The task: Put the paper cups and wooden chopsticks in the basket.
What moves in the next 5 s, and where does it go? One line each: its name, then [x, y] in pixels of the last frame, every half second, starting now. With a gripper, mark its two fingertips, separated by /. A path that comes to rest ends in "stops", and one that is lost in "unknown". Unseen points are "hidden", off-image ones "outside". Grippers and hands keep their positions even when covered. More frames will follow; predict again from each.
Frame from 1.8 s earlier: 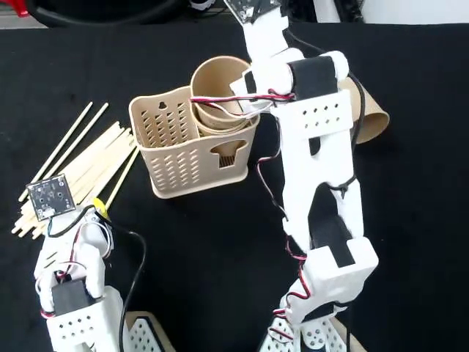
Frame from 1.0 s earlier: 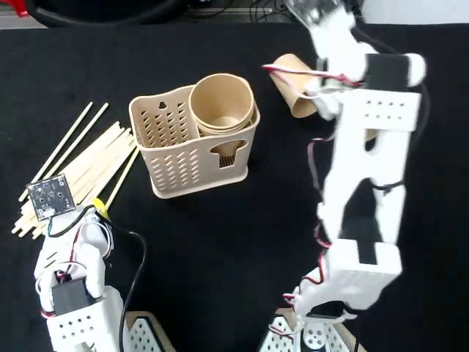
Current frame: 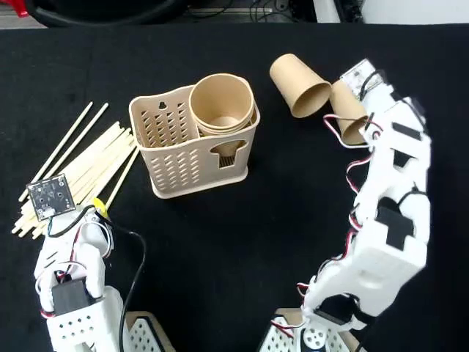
brown paper cup: [355, 112] [357, 124] [357, 139] [334, 133] [274, 102] [232, 98] [230, 102] [228, 106] [225, 107] [223, 109] [228, 103]
right gripper: [361, 123]/[374, 115] [370, 130]/[377, 125] [376, 140]/[380, 138] [360, 137]/[364, 134] [308, 112]/[314, 108] [264, 99]/[270, 95] [256, 89]/[262, 85] [248, 81]/[255, 77] [244, 85]/[254, 80] [239, 89]/[253, 84] [255, 97]/[270, 87]

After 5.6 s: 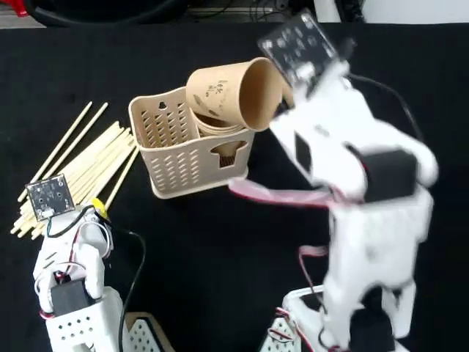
brown paper cup: [236, 94] [236, 94] [236, 94] [235, 94] [229, 93] [224, 80] [222, 100] [221, 106] stops
right gripper: [280, 107]/[297, 92] [264, 91]/[281, 77] [256, 92]/[270, 78] [256, 77]/[270, 70] [237, 58]/[254, 51] [233, 51]/[252, 45] [247, 42]/[269, 37] [301, 102]/[320, 92] [312, 109]/[326, 100] [310, 98]/[319, 93] [316, 92]/[321, 89]

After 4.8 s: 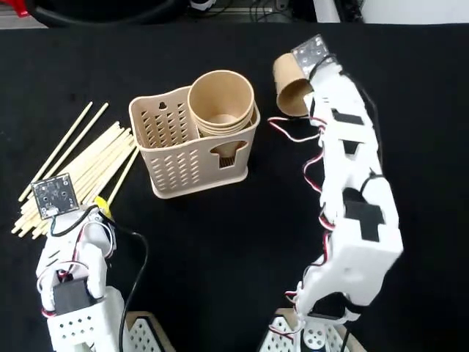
brown paper cup: [296, 85] [305, 97] [292, 104] [264, 108] [235, 112] [215, 90] [219, 98] [221, 101] stops
left gripper: [87, 194]/[97, 197] [87, 194]/[97, 197] [87, 194]/[97, 197] [87, 194]/[97, 197] [87, 194]/[97, 197] [87, 194]/[97, 197] [87, 194]/[97, 197] [83, 176]/[97, 181] [78, 154]/[98, 163] [73, 132]/[98, 144] [81, 134]/[99, 146]
right gripper: [309, 91]/[314, 88] [326, 94]/[331, 92] [318, 99]/[324, 96] [294, 104]/[300, 102] [269, 110]/[277, 107] [260, 83]/[280, 77] [265, 83]/[286, 75] [287, 107]/[307, 102] [313, 136]/[332, 133] [339, 165]/[358, 165] [339, 166]/[358, 166]

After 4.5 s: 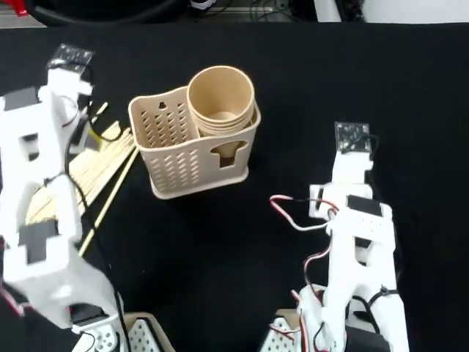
pair of wooden chopsticks: [71, 175] [70, 171] [69, 168] [64, 155] [57, 134] [54, 114] [56, 95] [43, 89] [53, 62] [108, 40] [145, 67]
left gripper: [73, 132]/[98, 144] [81, 134]/[99, 146] [88, 137]/[101, 147] [81, 125]/[91, 134] [65, 105]/[74, 110] [54, 87]/[64, 89] [51, 72]/[62, 73] [35, 67]/[45, 65] [35, 37]/[45, 33] [85, 13]/[95, 9] [129, 26]/[139, 23]

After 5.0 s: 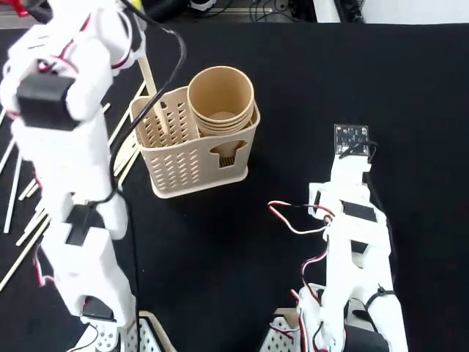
pair of wooden chopsticks: [145, 67] [147, 73] [148, 77] [147, 76] [90, 72] [67, 85] [33, 137] [62, 100] [112, 72] [143, 98] [175, 119]
left gripper: [129, 26]/[139, 23] [132, 33]/[143, 30] [134, 38]/[145, 35] [132, 35]/[142, 32] [57, 28]/[70, 20] [36, 44]/[52, 36] [17, 123]/[24, 117] [46, 94]/[56, 88] [93, 53]/[113, 49] [113, 66]/[140, 65] [90, 90]/[130, 93]

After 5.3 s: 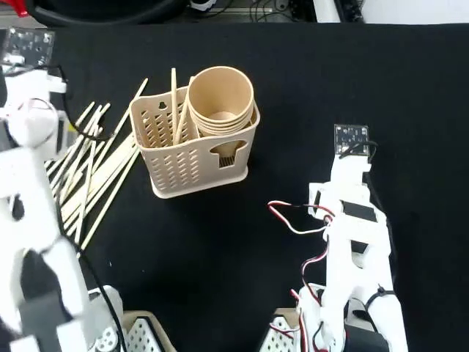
pair of wooden chopsticks: [64, 153] [64, 153] [60, 149] [62, 148] [41, 112] [42, 61] [53, 69] [62, 72] [83, 65] [134, 84] [171, 114]
left gripper: [45, 128]/[76, 136] [53, 147]/[79, 158] [59, 144]/[73, 151] [57, 144]/[67, 151] [40, 113]/[50, 118] [41, 77]/[52, 79] [47, 62]/[59, 60] [47, 61]/[62, 56] [66, 56]/[80, 49] [106, 67]/[125, 63] [105, 81]/[141, 78]

